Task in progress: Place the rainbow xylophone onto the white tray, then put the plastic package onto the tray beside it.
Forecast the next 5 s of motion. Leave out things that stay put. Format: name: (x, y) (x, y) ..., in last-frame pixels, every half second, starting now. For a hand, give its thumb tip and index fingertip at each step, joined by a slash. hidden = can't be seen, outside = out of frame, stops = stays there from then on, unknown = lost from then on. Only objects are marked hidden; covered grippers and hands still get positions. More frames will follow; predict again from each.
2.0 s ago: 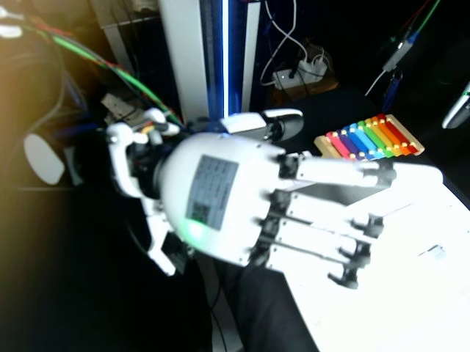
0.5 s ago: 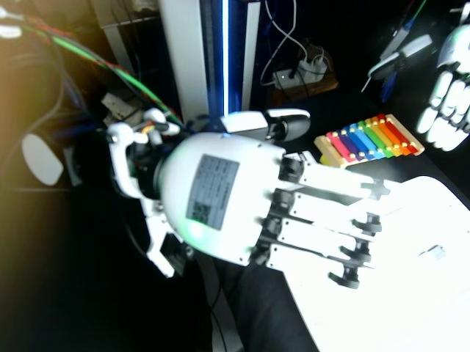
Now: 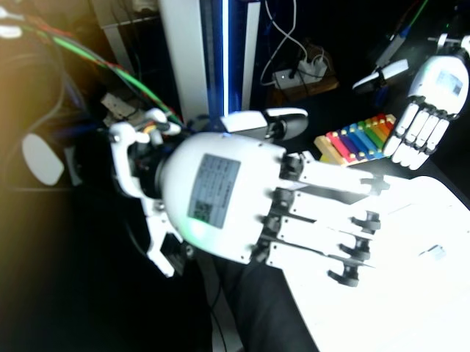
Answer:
rainbow xylophone: (369, 142) (369, 142) (369, 142) (366, 139) (370, 140) (370, 142) (369, 138) (382, 140) (406, 141) (431, 176) (450, 210)
left robot hand: (305, 122)/(418, 191) (305, 121)/(419, 188) (308, 121)/(422, 186) (307, 120)/(420, 185) (308, 120)/(422, 185) (311, 120)/(424, 184) (310, 121)/(422, 186) (311, 121)/(423, 185) (311, 122)/(424, 186) (316, 125)/(426, 189) (320, 129)/(429, 190)
right robot hand: (353, 89)/(386, 155) (346, 92)/(373, 164) (342, 98)/(363, 171) (343, 109)/(357, 170) (348, 120)/(356, 167) (349, 120)/(355, 166) (345, 118)/(350, 161) (355, 122)/(365, 163) (379, 121)/(401, 165) (394, 154)/(432, 210) (408, 184)/(459, 250)

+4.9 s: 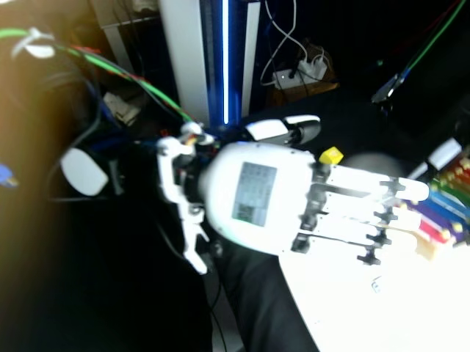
rainbow xylophone: (450, 205) (450, 233) (439, 246) (430, 249) (430, 251) stops
left robot hand: (319, 128)/(428, 192) (322, 131)/(433, 182) (324, 134)/(434, 174) (319, 130)/(430, 166) (310, 124)/(422, 156) (301, 118)/(415, 145) (287, 106)/(395, 142) (270, 89)/(368, 144) (255, 108)/(349, 154) (246, 115)/(330, 165) (242, 117)/(314, 177)
right robot hand: (406, 180)/(457, 246) (416, 202)/(466, 267) (417, 213)/(459, 282) (416, 201)/(455, 268) (416, 179)/(461, 239) (417, 157)/(468, 210) (415, 131)/(469, 180) (411, 103)/(469, 150) (411, 93)/(469, 142) (408, 88)/(469, 138) (405, 88)/(469, 137)

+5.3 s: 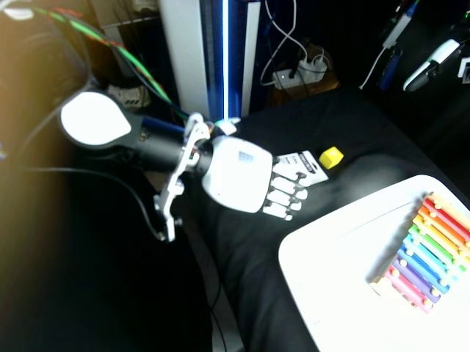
white plastic package: (276, 177) (276, 177) (276, 177) (276, 177) (274, 175) (271, 172) (273, 172) (280, 173) (286, 174) (301, 176) (333, 196)
left robot hand: (241, 122)/(309, 183) (238, 131)/(305, 187) (237, 144)/(306, 190) (239, 154)/(307, 193) (244, 160)/(298, 196) (247, 162)/(287, 198) (251, 162)/(289, 197) (257, 162)/(297, 195) (264, 161)/(305, 194) (279, 162)/(322, 195) (314, 177)/(362, 212)
right robot hand: (404, 89)/(469, 138) (400, 92)/(469, 139) (397, 91)/(469, 139) (395, 93)/(469, 140) (394, 94)/(469, 141) (391, 95)/(469, 141) (390, 96)/(469, 141) (389, 97)/(469, 140) stops

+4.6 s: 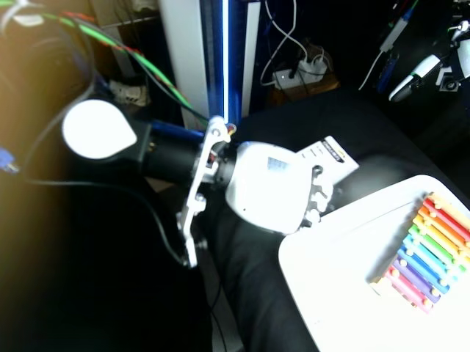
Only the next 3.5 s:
white plastic package: (305, 177) (340, 201) (352, 227) (359, 240) (365, 254) (371, 257) (368, 254) (365, 258)
left robot hand: (283, 162)/(327, 195) (322, 180)/(371, 216) (338, 204)/(393, 239) (343, 217)/(394, 257) (349, 229)/(396, 274) (349, 236)/(399, 291) (338, 225)/(427, 299) (334, 180)/(451, 258)
right robot hand: (389, 100)/(469, 140) (388, 100)/(469, 139) (386, 97)/(469, 136) (384, 95)/(469, 135) (383, 93)/(469, 134) (381, 92)/(468, 133) (378, 94)/(465, 135) (385, 94)/(468, 136)

